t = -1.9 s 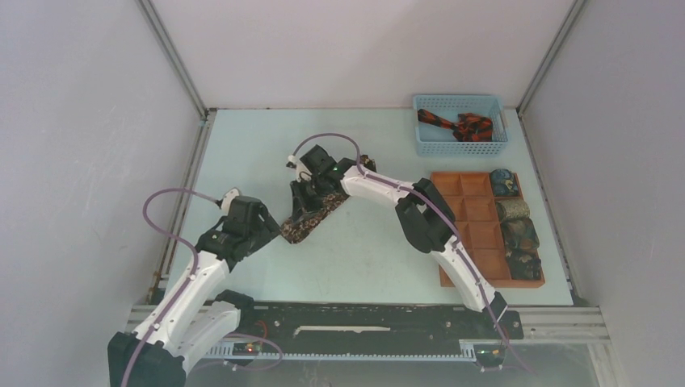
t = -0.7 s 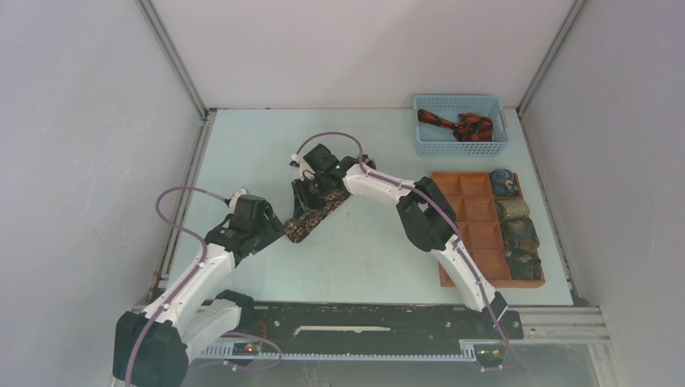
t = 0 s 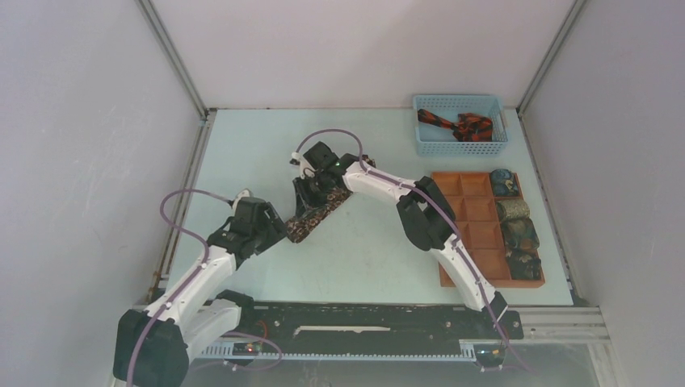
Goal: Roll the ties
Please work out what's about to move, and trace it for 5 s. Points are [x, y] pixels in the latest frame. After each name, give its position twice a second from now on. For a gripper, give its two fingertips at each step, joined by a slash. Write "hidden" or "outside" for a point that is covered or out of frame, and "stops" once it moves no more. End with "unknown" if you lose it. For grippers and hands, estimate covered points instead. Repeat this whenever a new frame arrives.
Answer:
brown floral tie: [326, 203] [326, 203] [326, 203] [326, 203] [326, 203] [323, 207] [317, 213] [311, 218] stops
robot's left gripper: [271, 241]/[288, 229] [277, 238]/[293, 227] [283, 241]/[295, 228] [286, 238]/[294, 224] [293, 231]/[296, 227] [287, 235]/[289, 233] [278, 241]/[280, 239] [270, 240]/[272, 239] stops
robot's right gripper: [297, 220]/[300, 219] [301, 221]/[301, 221] [301, 224]/[301, 224] [301, 224]/[301, 224] [301, 224]/[301, 224] [294, 232]/[296, 231] [289, 240]/[290, 240] [296, 231]/[297, 231] [312, 215]/[312, 215] [318, 216]/[319, 216] [323, 212]/[324, 212]

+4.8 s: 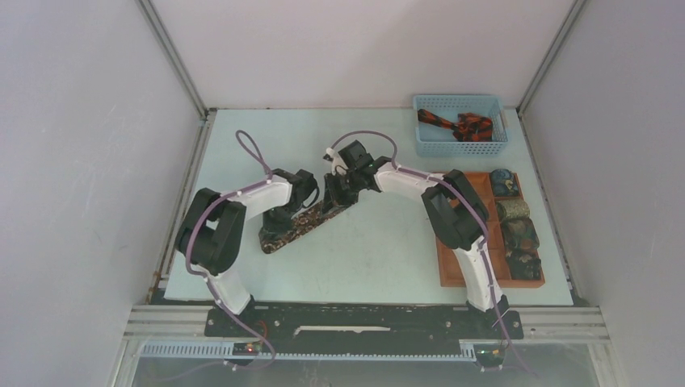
brown floral tie: [308, 220] [307, 221] [306, 221] [305, 221] [301, 224] [295, 228] stops
robot's left gripper: [265, 238]/[268, 238] [266, 239]/[271, 239] [262, 239]/[279, 240] [262, 237]/[284, 236] [250, 223]/[277, 217] [232, 253]/[249, 242] [244, 252]/[257, 243] [232, 240]/[249, 225] [227, 230]/[246, 217] stops
robot's right gripper: [321, 215]/[322, 215] [325, 212]/[326, 212] [326, 210]/[326, 210] [324, 212]/[324, 212] [316, 217]/[317, 217] [275, 232]/[275, 232] [284, 232]/[284, 232] [311, 221]/[316, 220] [348, 196]/[360, 194] [342, 204]/[354, 199] [349, 201]/[349, 201]

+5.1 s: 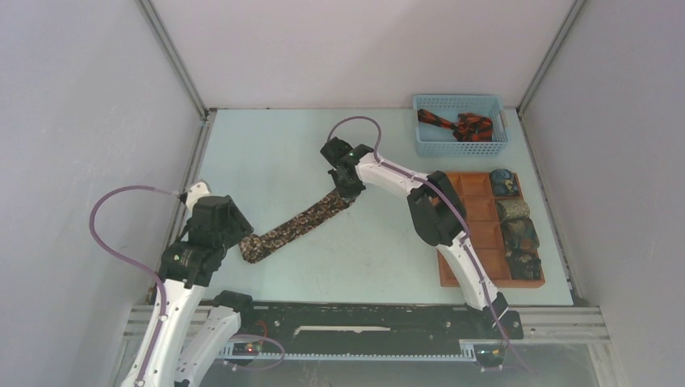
brown floral tie: [295, 228] [313, 220] [332, 214] stops
robot's left gripper: [226, 232]/[245, 221] [233, 231]/[251, 221] [250, 240]/[265, 231] [247, 226]/[259, 218] [263, 223]/[270, 221] [266, 229]/[272, 228] [269, 239]/[274, 237] [262, 217]/[268, 216] [274, 221]/[279, 220] [279, 228]/[284, 228] [266, 210]/[279, 209]
robot's right gripper: [349, 201]/[349, 201] [366, 198]/[366, 198] [384, 195]/[390, 193] [335, 206]/[338, 205] [299, 252]/[299, 252] [291, 250]/[291, 250] [288, 245]/[288, 245] [296, 247]/[296, 247] [293, 246]/[293, 246] [289, 244]/[289, 244] [297, 242]/[297, 242]

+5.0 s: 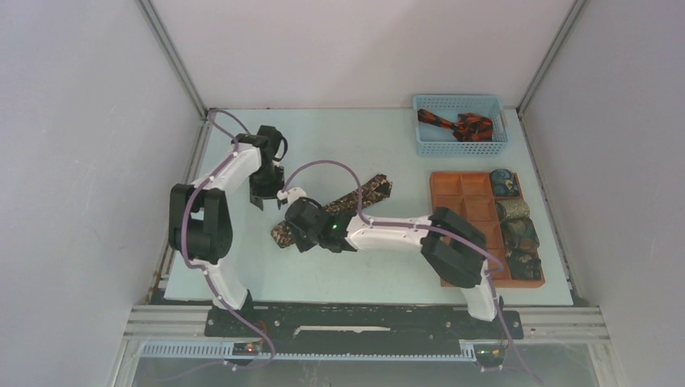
robot's left gripper: [263, 208]/[278, 207] [243, 221]/[260, 213] [250, 242]/[267, 230] [259, 242]/[275, 230] [263, 243]/[278, 231] [271, 241]/[285, 229] [279, 236]/[289, 228] [282, 233]/[287, 230] [271, 236]/[276, 234] [270, 241]/[275, 239] [273, 239]/[278, 239]
robot's right gripper: [297, 239]/[297, 239] [287, 214]/[287, 214] [281, 225]/[281, 225] [289, 226]/[289, 226] [290, 229]/[290, 229] [291, 230]/[291, 230] [292, 229]/[292, 229] [293, 228]/[293, 228] [298, 224]/[298, 224] [327, 198]/[327, 198] [340, 192]/[341, 192]

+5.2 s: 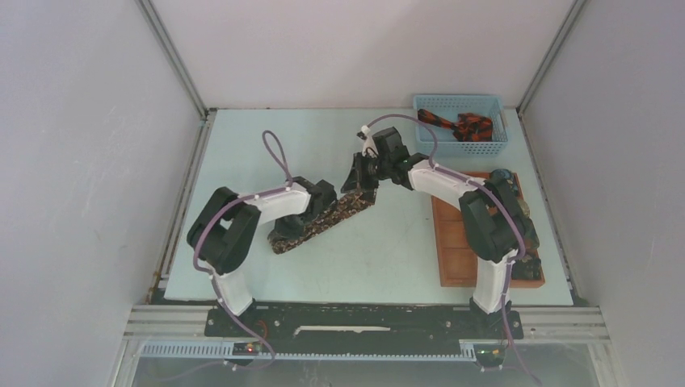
robot's left gripper: [274, 239]/[279, 239] [277, 237]/[284, 239] [278, 234]/[292, 240] [280, 230]/[298, 237] [266, 224]/[291, 223] [239, 246]/[262, 234] [238, 246]/[259, 231] [245, 243]/[266, 229] [264, 246]/[285, 234] [273, 250]/[290, 237] [276, 246]/[291, 233]
robot's right gripper: [343, 190]/[343, 190] [348, 187]/[348, 187] [348, 181]/[348, 181] [350, 177]/[350, 177] [342, 185]/[342, 185] [294, 223]/[294, 223] [278, 236]/[278, 236] [288, 236]/[288, 236] [293, 235]/[293, 235] [296, 234]/[296, 234] [298, 234]/[298, 234]

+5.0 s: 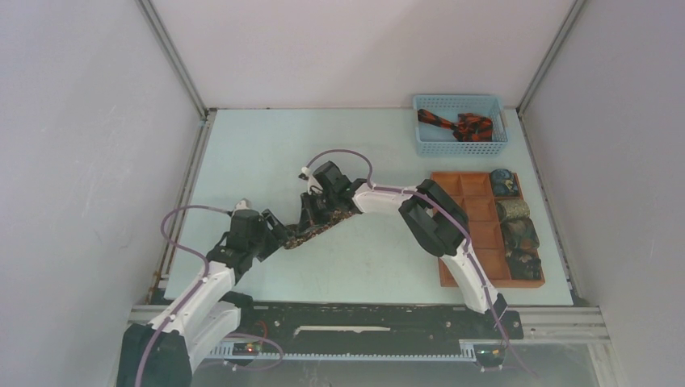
robot's left gripper: [276, 245]/[292, 233] [280, 243]/[294, 230] [287, 237]/[295, 229] [288, 235]/[292, 231] [275, 239]/[280, 236] [276, 239]/[282, 238] [280, 237]/[285, 238] [277, 236]/[289, 239] [276, 236]/[292, 239] [280, 236]/[297, 238] [286, 237]/[302, 235]
robot's right gripper: [298, 234]/[298, 234] [301, 234]/[301, 234] [301, 234]/[301, 234] [304, 230]/[305, 230] [316, 206]/[317, 206] [324, 207]/[325, 207] [338, 195]/[339, 195] [349, 192]/[350, 193] [349, 192]/[350, 192] [347, 193]/[348, 194] [343, 197]/[344, 197]

